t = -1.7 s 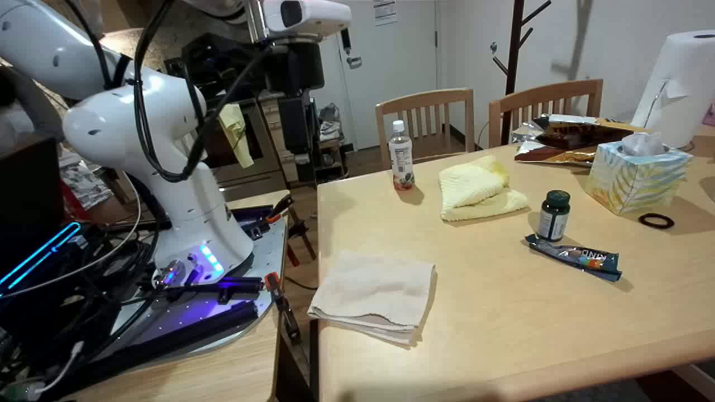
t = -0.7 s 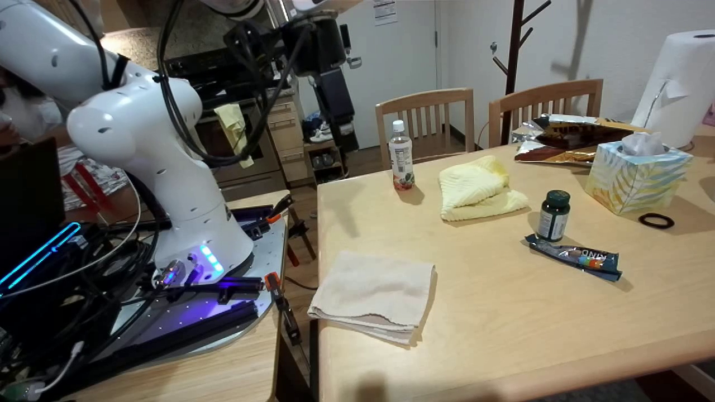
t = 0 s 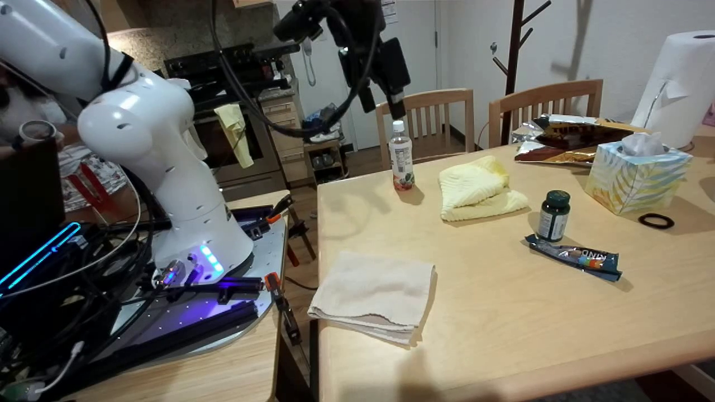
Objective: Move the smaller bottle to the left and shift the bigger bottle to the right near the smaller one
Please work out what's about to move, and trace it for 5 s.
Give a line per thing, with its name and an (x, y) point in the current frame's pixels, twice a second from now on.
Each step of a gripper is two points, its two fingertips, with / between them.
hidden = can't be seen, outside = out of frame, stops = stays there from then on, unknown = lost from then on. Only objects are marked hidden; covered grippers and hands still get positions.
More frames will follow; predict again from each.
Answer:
gripper: (398, 117)/(372, 112) (434, 112)/(400, 105) (467, 146)/(430, 136) (486, 166)/(451, 151) (490, 161)/(459, 143) (496, 159)/(464, 143) (517, 162)/(482, 146) (564, 157)/(523, 142) (568, 154)/(526, 139) (563, 182)/(525, 164) (574, 200)/(541, 179)

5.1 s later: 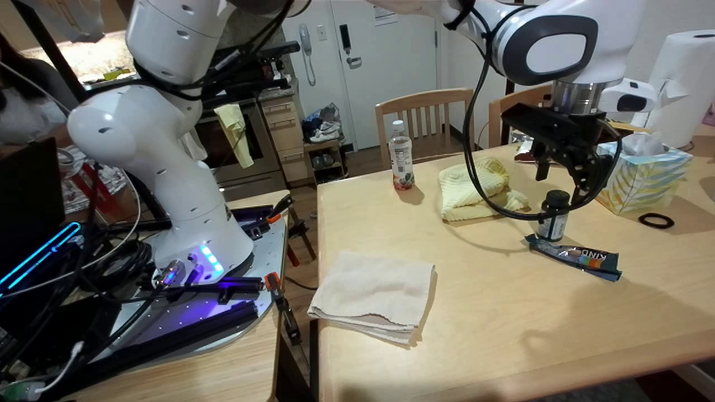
small dark green pill bottle: (553, 216) (553, 216) (552, 215) (551, 214) (556, 207) (564, 193) (544, 198) (523, 205) (512, 216) (489, 226) (459, 224)
gripper: (575, 203)/(542, 181) (571, 208)/(542, 186) (559, 209)/(538, 192) (559, 209)/(546, 198) (563, 209)/(547, 200) (577, 186)/(554, 180) (562, 182)/(538, 178) (538, 196)/(515, 194) (528, 201)/(506, 204) (502, 216)/(482, 224) (465, 212)/(447, 219)

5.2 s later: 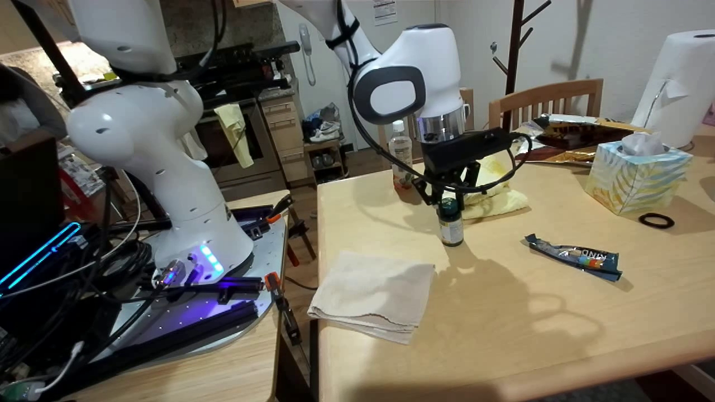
small dark green pill bottle: (450, 221) (446, 213) (428, 210) (409, 215) (396, 217) (385, 215) stops
gripper: (459, 209)/(441, 215) (460, 196)/(440, 201) (437, 198)/(417, 200) (420, 205)/(401, 206) (405, 205)/(388, 207) (391, 205)/(374, 208) (388, 203)/(372, 207) (395, 199)/(365, 205) (402, 189)/(367, 196) (414, 162)/(378, 167) (422, 149)/(388, 148)

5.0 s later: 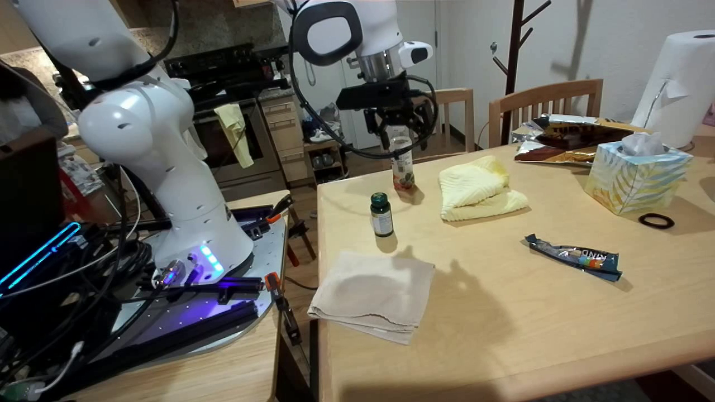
gripper: (422, 149)/(388, 148) (424, 158)/(396, 148) (424, 141)/(409, 126) (419, 132)/(406, 118) (418, 131)/(404, 119) (398, 126)/(379, 117) (398, 113)/(373, 107) (409, 112)/(387, 106) (410, 114)/(397, 106) (405, 111)/(394, 105) (402, 112)/(393, 106)

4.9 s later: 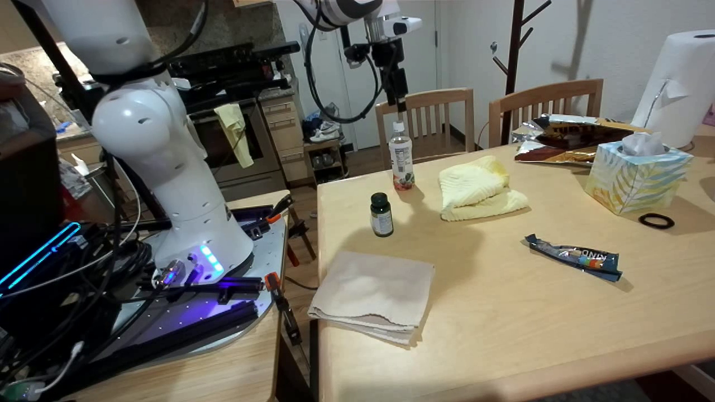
gripper: (402, 111)/(393, 106) (403, 124)/(398, 115) (406, 132)/(406, 122) (411, 131)/(412, 120) (416, 124)/(416, 114) (411, 127)/(408, 118) (404, 120)/(398, 112) (401, 120)/(393, 112) (403, 124)/(393, 115) (404, 128)/(395, 118) (401, 132)/(394, 125)

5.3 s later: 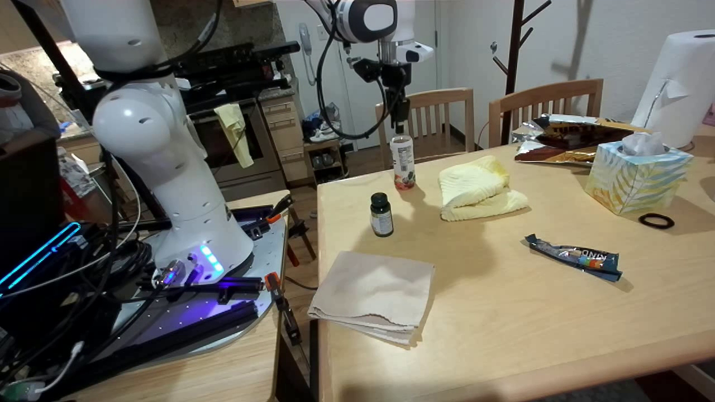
tall clear drink bottle with white cap: (403, 155) (403, 155) (406, 157) (405, 159) (399, 165) (394, 169) (382, 171) (373, 173) (374, 176) (378, 179) (380, 181)
gripper: (399, 133)/(395, 128) (399, 133)/(395, 129) (402, 133)/(399, 129) (399, 132)/(397, 128) (392, 141)/(391, 137) (384, 145)/(384, 140) (374, 145)/(374, 140) (367, 148)/(366, 143) (367, 150)/(366, 145) (372, 156)/(371, 151) (373, 157)/(371, 151)

